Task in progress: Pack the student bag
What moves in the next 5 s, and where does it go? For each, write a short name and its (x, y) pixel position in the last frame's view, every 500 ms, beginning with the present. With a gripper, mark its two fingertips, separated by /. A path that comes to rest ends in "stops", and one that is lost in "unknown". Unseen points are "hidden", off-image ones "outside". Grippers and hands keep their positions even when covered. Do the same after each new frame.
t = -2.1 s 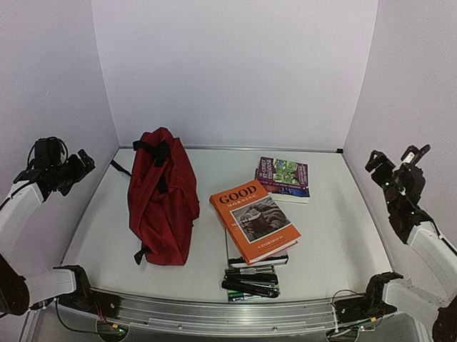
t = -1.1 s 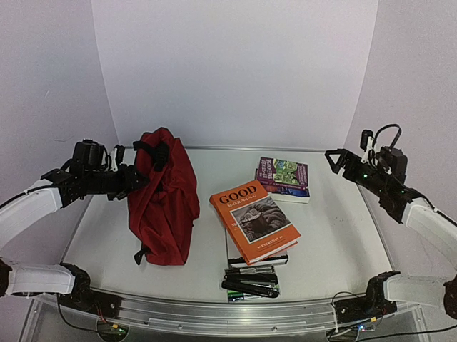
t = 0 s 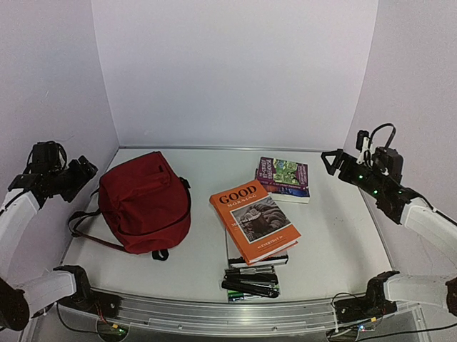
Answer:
red backpack: (144, 203) (144, 203) (144, 204) (144, 204) (144, 206) (200, 204) (208, 213) (208, 214) (206, 216) stops
robot's left gripper: (81, 187)/(97, 170) (121, 182)/(143, 179) (129, 184)/(149, 191) (135, 187)/(140, 189) (136, 183)/(136, 183) (182, 180)/(183, 179) (166, 177)/(188, 170) (153, 174)/(173, 165) (152, 186)/(172, 177) (172, 180)/(185, 173) (186, 179)/(195, 173)
robot's right gripper: (323, 155)/(342, 164) (281, 172)/(301, 177) (229, 191)/(250, 195) (178, 212)/(197, 217) (181, 205)/(181, 205) (228, 146)/(229, 146) (245, 146)/(263, 147) (207, 169)/(227, 167) (207, 207)/(208, 207) (212, 213)/(212, 213) (212, 213)/(212, 213)

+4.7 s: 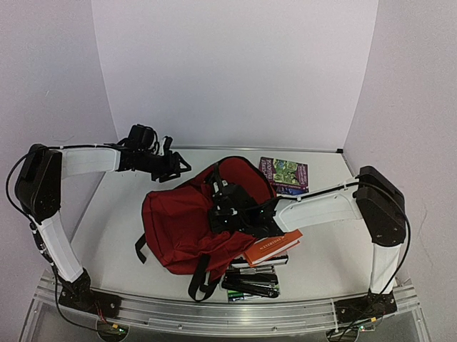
robot's left gripper: (180, 175)/(190, 169) (193, 181)/(199, 178) (191, 185)/(196, 182) (193, 184)/(193, 183) (193, 179)/(193, 179) (197, 181)/(198, 181) (209, 190)/(209, 190) (220, 202)/(220, 202) (223, 211)/(223, 211) (215, 211)/(215, 211) (212, 209)/(212, 209)
robot's right gripper: (212, 213)/(212, 213) (212, 213)/(212, 213) (211, 213)/(212, 213) (208, 213)/(215, 211) (216, 171)/(243, 169) (237, 171)/(262, 166) (251, 173)/(252, 173) (252, 173)/(252, 173) (248, 174)/(256, 173) (222, 158)/(244, 159) (208, 192)/(225, 193)

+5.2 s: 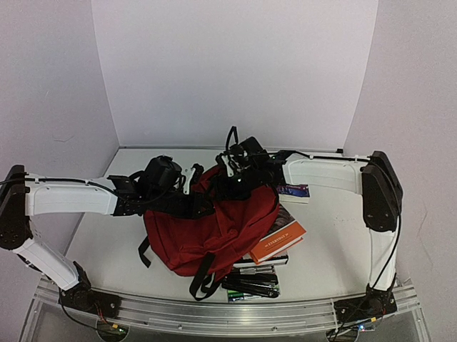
red backpack: (211, 218) (208, 219) (210, 216) (212, 212) (218, 209) (218, 209) (218, 209) (218, 209) (216, 208) stops
robot's left gripper: (211, 210)/(211, 210) (212, 212)/(212, 212) (218, 226)/(218, 226) (221, 230)/(221, 230) (203, 215)/(221, 215) (152, 203)/(173, 191) (145, 233)/(163, 218) (154, 230)/(165, 220) (160, 220)/(160, 220) (155, 202)/(162, 197) (181, 185)/(203, 180)
robot's right gripper: (206, 197)/(221, 198) (208, 200)/(208, 200) (209, 189)/(209, 189) (213, 186)/(213, 186) (220, 173)/(229, 174) (216, 175)/(233, 175) (216, 188)/(231, 186) (220, 192)/(229, 191) (234, 193)/(234, 193) (237, 200)/(237, 200) (234, 198)/(234, 198)

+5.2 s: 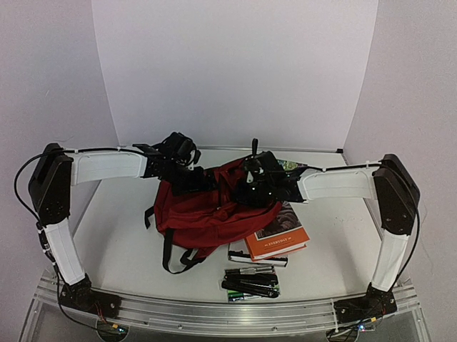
red backpack: (214, 205) (213, 207) (213, 208) (211, 207) (208, 205) stops
robot's left gripper: (192, 192)/(217, 188) (198, 191)/(221, 191) (196, 187)/(198, 187) (195, 176)/(195, 176) (188, 172)/(188, 172) (184, 179)/(184, 179) stops
robot's right gripper: (233, 198)/(233, 198) (233, 198)/(233, 198) (235, 199)/(235, 199) (240, 195)/(240, 195) (225, 194)/(247, 191) (238, 257)/(260, 244) (250, 290)/(272, 275) (250, 294)/(267, 280) (251, 290)/(258, 284) (254, 258)/(254, 258) (250, 286)/(270, 269)

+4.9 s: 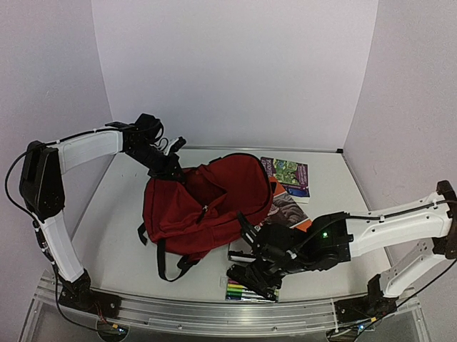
black stapler: (252, 281) (251, 282) (251, 283) (252, 282) (247, 253) (236, 205) (214, 188) (203, 193) (202, 195) (201, 200) (200, 203)
robot's right gripper: (248, 275)/(265, 263) (253, 296)/(275, 277) (254, 297)/(271, 282) (257, 294)/(266, 285) (256, 271)/(265, 264) (242, 216)/(251, 210) (221, 201)/(229, 194) (208, 204)/(215, 198) (194, 203)/(202, 199) (189, 197)/(207, 189) (203, 212)/(223, 198)

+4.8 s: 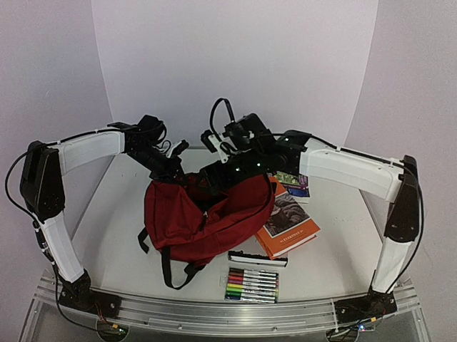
pack of coloured markers: (251, 286) (251, 286) (251, 286) (245, 283) (236, 280) (233, 278) (232, 273) (232, 268) (232, 263) stops
robot's left gripper: (186, 183)/(187, 183) (182, 179)/(182, 179) (182, 179)/(182, 179) (182, 179)/(182, 179) (182, 180)/(182, 179) (182, 180)/(182, 179) (182, 180)/(182, 179) (182, 180)/(183, 179) (174, 174)/(188, 168) (182, 225)/(195, 213) (196, 248)/(207, 238)
robot's right gripper: (197, 186)/(218, 176) (216, 277)/(232, 257) (236, 297)/(252, 274) (234, 295)/(248, 275) (216, 292)/(234, 271) (226, 293)/(238, 278) (228, 285)/(228, 285) (227, 284)/(227, 284) (227, 268)/(227, 268) stops

